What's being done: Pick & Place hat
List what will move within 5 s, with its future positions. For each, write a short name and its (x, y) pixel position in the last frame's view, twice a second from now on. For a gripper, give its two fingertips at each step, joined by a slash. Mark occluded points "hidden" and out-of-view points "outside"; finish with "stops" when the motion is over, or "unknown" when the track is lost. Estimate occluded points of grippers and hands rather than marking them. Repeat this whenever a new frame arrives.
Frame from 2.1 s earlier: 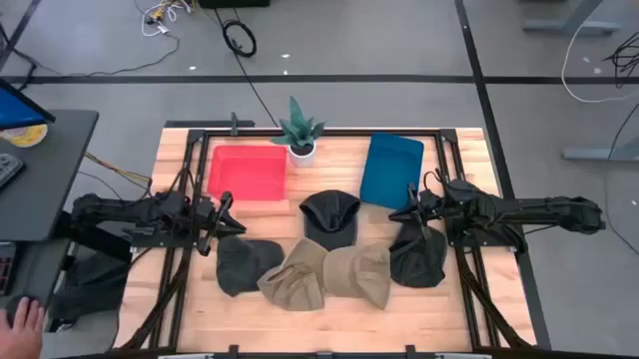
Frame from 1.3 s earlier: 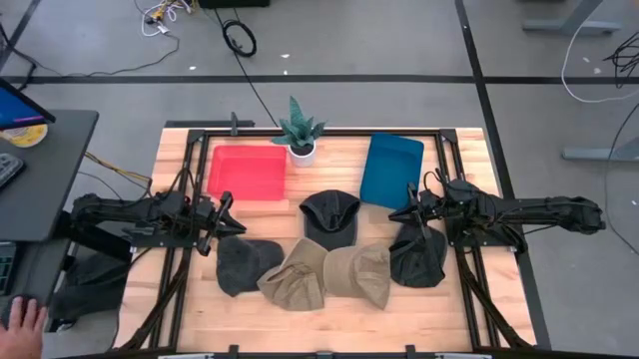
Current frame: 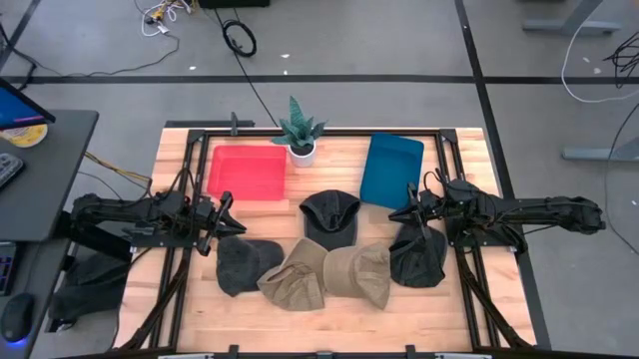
robot's left gripper: (246, 230)/(245, 233) (248, 226)/(247, 228) (250, 213)/(250, 216) (233, 196)/(232, 198) (230, 185)/(229, 185) (215, 155)/(215, 158) (256, 146)/(258, 157) (277, 179)/(280, 189) (250, 226)/(253, 238) (245, 230)/(245, 241) (239, 235)/(240, 246)
robot's right gripper: (389, 219)/(389, 217) (389, 219)/(389, 217) (391, 209)/(390, 207) (415, 172)/(414, 171) (425, 157)/(424, 157) (411, 156)/(410, 153) (425, 156)/(422, 145) (415, 173)/(415, 164) (402, 178)/(403, 167) (394, 179)/(396, 169) (393, 178)/(395, 168)

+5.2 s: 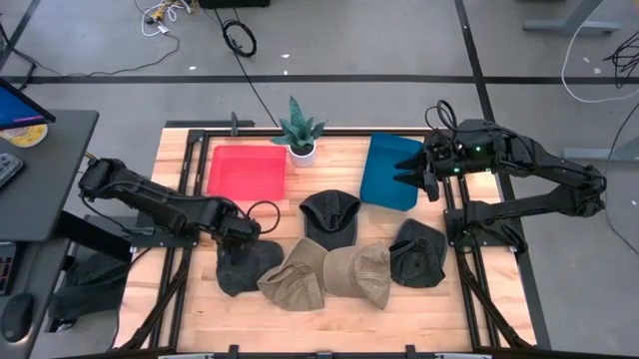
dark gray cap: (248, 264) (247, 264) (248, 263) (252, 251) (258, 225) (257, 197) (252, 171) (247, 158) (240, 150) (234, 143) (231, 138)
robot's left gripper: (236, 240)/(237, 251) (237, 241)/(236, 251) (237, 247)/(237, 247) (236, 237)/(236, 237) (235, 208)/(235, 209) (237, 183)/(237, 183) (231, 151)/(231, 151) (233, 144)/(233, 145) (232, 144)/(232, 144) (210, 127)/(210, 127) (209, 126)/(209, 126)
robot's right gripper: (393, 178)/(395, 167) (386, 178)/(388, 168) (380, 177)/(382, 167) stops

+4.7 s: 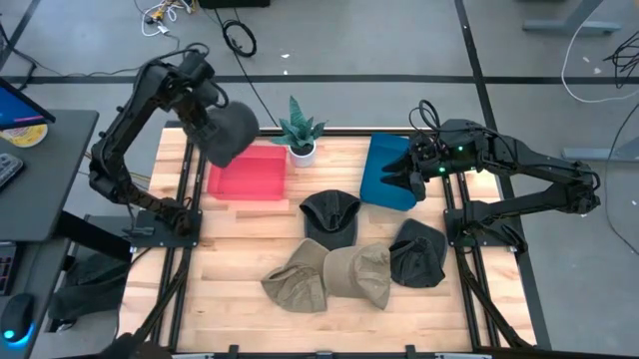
dark gray cap: (227, 132) (235, 144) (242, 155) (242, 162) (242, 168) (248, 174) (258, 179) (261, 181) stops
red plastic tray: (247, 173) (247, 173) (247, 173) (247, 173) (247, 173) (249, 176) (253, 179) (254, 181) stops
robot's left gripper: (202, 123)/(203, 123) (217, 130)/(217, 130) (234, 141)/(234, 141) (238, 143)/(238, 143) (230, 154)/(230, 154) (239, 159)/(239, 159) (249, 161)/(249, 161) (255, 160)/(255, 168) (246, 144)/(248, 156) (270, 146)/(272, 153) (285, 193)/(285, 199)
robot's right gripper: (381, 180)/(382, 171) (380, 180)/(382, 171) (380, 180)/(382, 171) (380, 180)/(382, 171) (380, 180)/(382, 171) (380, 180)/(382, 171) (380, 180)/(382, 171) (380, 180)/(382, 171) (382, 181)/(383, 171) (407, 202)/(407, 192) (399, 233)/(395, 220)

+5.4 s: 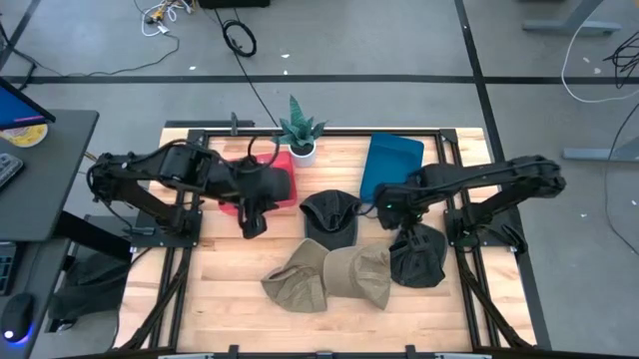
dark gray cap: (418, 254) (418, 255) (418, 255) (420, 253) (422, 250) (425, 247) (403, 226) (375, 201) (347, 176) (341, 177) (334, 179)
robot's left gripper: (278, 202)/(279, 208) (274, 201)/(275, 208) (273, 201)/(275, 207) (273, 201)/(275, 207) (273, 201)/(274, 207) (273, 201)/(274, 207) (272, 201)/(273, 207) (279, 197)/(280, 204) (298, 162)/(305, 173) (310, 146)/(320, 162) (319, 153)/(323, 164)
robot's right gripper: (400, 241)/(394, 228) (401, 256)/(391, 239) (399, 257)/(390, 240) (395, 252)/(389, 242) (396, 247)/(396, 246) (403, 237)/(403, 236) (403, 217)/(402, 215) (380, 163)/(381, 161) (366, 152)/(367, 151) (359, 145)/(360, 144) (355, 148)/(355, 147)

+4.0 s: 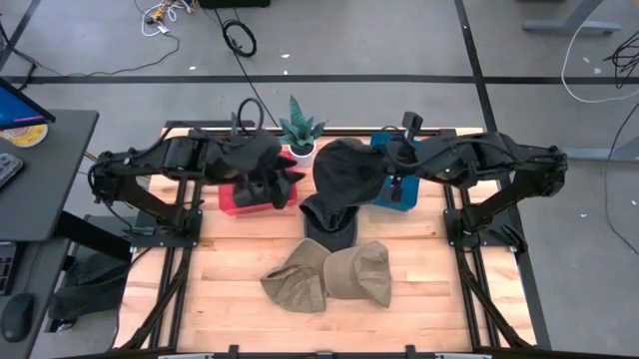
dark gray cap: (347, 176) (341, 177) (334, 179) (321, 181) (302, 186) (300, 185) (304, 182) (308, 179) (313, 182) (326, 178) (321, 167)
robot's left gripper: (298, 162)/(305, 173) (310, 146)/(320, 162) (319, 153)/(323, 164) (320, 164)/(321, 165) (308, 173)/(308, 173) (300, 170)/(300, 171) (299, 161)/(299, 162) (299, 158)/(299, 158) (303, 156)/(303, 157) (321, 160)/(321, 161) (318, 155)/(319, 158)
robot's right gripper: (366, 152)/(367, 151) (359, 145)/(360, 144) (355, 148)/(355, 147) (354, 152)/(357, 143) (357, 160)/(365, 134) (359, 150)/(368, 129) (356, 147)/(362, 138) (345, 158)/(345, 159) (342, 161)/(336, 169) (343, 154)/(334, 162) (341, 156)/(340, 156)

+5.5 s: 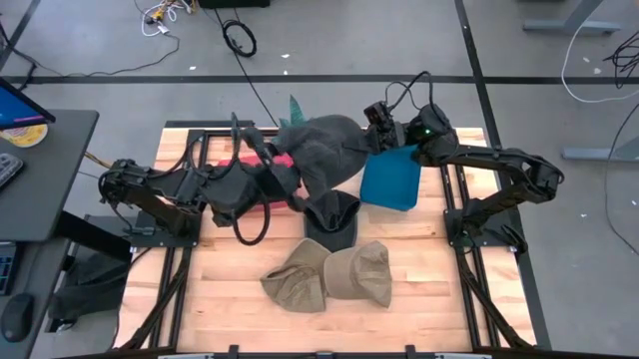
dark gray cap: (324, 154) (333, 133) (336, 133) (336, 133) (339, 145) (330, 160) (277, 200) (257, 183) (263, 175) stops
robot's left gripper: (304, 138)/(313, 151) (293, 143)/(310, 154) (303, 150)/(314, 152) (326, 149)/(336, 153) (330, 150)/(331, 151) (321, 168)/(322, 169) (282, 189)/(284, 190) (256, 162)/(257, 163) (269, 160)/(270, 161) (265, 161)/(266, 162) (255, 148)/(256, 149)
robot's right gripper: (344, 144)/(343, 144) (356, 127)/(356, 127) (359, 126)/(359, 126) (357, 130)/(357, 130) (358, 133)/(357, 132) (369, 137)/(356, 139) (370, 132)/(358, 134) (356, 159)/(344, 163) (353, 174)/(340, 174) stops

